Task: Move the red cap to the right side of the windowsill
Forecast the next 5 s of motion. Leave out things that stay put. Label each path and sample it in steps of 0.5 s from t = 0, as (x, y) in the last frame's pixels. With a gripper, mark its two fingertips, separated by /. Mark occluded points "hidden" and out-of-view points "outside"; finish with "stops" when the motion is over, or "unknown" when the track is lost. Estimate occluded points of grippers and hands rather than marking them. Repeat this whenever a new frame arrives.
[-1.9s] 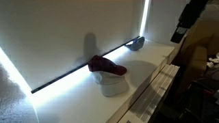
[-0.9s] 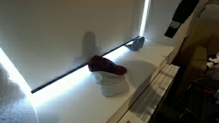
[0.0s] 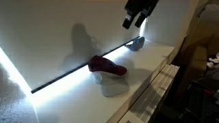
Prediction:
black robot gripper: (125, 28)/(137, 27) (110, 35)/(124, 33) (109, 48)/(123, 45) (110, 54)/(123, 50) (102, 56)/(115, 53) (94, 58)/(106, 56) (95, 60)/(110, 57) (95, 58)/(109, 55) (96, 58)/(110, 56) stops

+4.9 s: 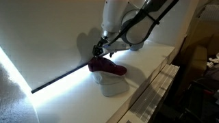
red cap: (105, 66) (105, 66) (105, 66) (107, 65) (108, 63) (117, 51) (136, 30) (164, 23) (179, 19) (154, 9) (145, 15)
black robot gripper: (96, 60)/(111, 57) (97, 60)/(110, 57) (98, 61)/(110, 58) (100, 60)/(109, 57) (103, 57)/(108, 56) (114, 44)/(116, 44) (136, 22)/(138, 22) (164, 16)/(166, 15) (182, 11)/(184, 11) outside outside

